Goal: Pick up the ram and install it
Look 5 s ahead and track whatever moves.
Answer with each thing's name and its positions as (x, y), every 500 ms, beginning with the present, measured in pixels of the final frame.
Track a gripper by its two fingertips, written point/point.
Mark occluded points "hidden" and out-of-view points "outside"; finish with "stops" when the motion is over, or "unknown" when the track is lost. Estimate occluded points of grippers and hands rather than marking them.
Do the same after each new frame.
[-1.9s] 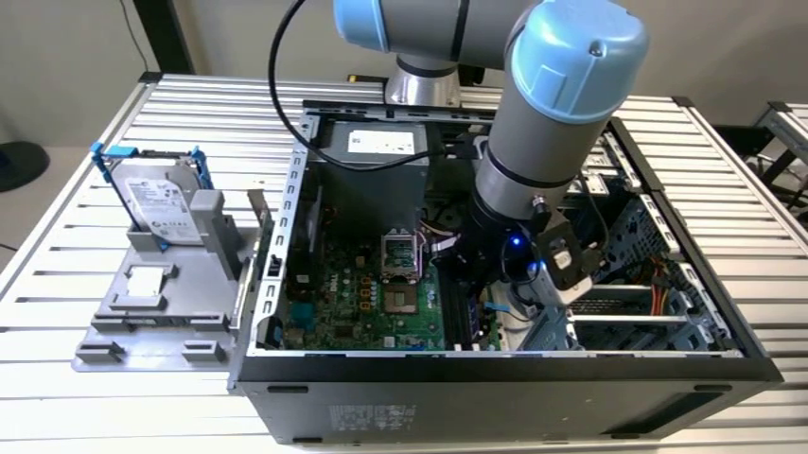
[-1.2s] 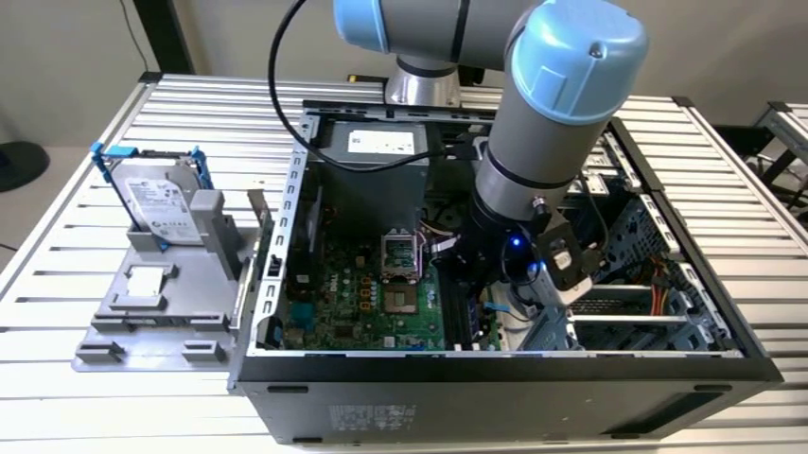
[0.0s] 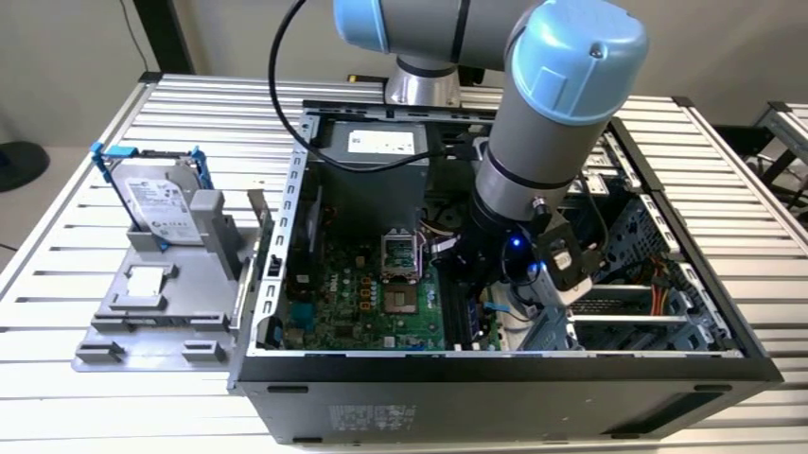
gripper: (470, 292)/(470, 292) (470, 293)/(470, 293) (470, 293)/(470, 293) (475, 292)/(466, 292) (508, 284)/(439, 283) (513, 273)/(442, 273) (519, 262)/(445, 261) (520, 260)/(445, 259) (480, 266)/(480, 266) stops

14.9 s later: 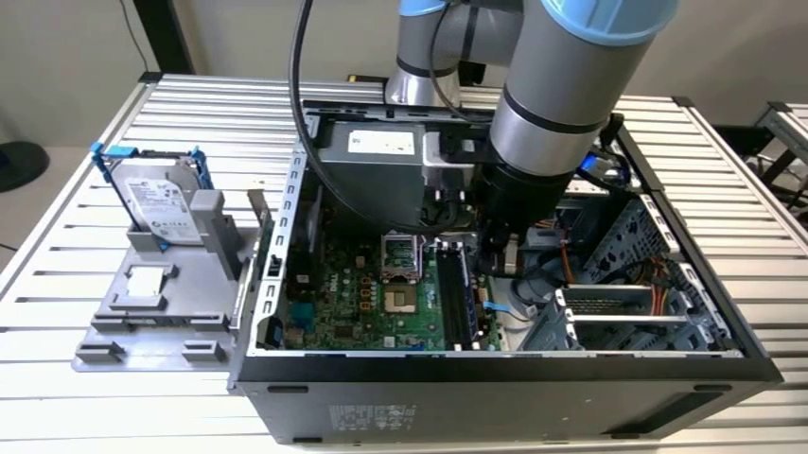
gripper: (480, 268)/(480, 268) (478, 271)/(478, 271) (477, 276)/(477, 276) (475, 280)/(475, 280) (473, 284)/(473, 284) (472, 288)/(472, 288) (471, 290)/(471, 290) (475, 279)/(475, 279) (479, 269)/(479, 269) (484, 257)/(484, 257) (487, 247)/(487, 247)

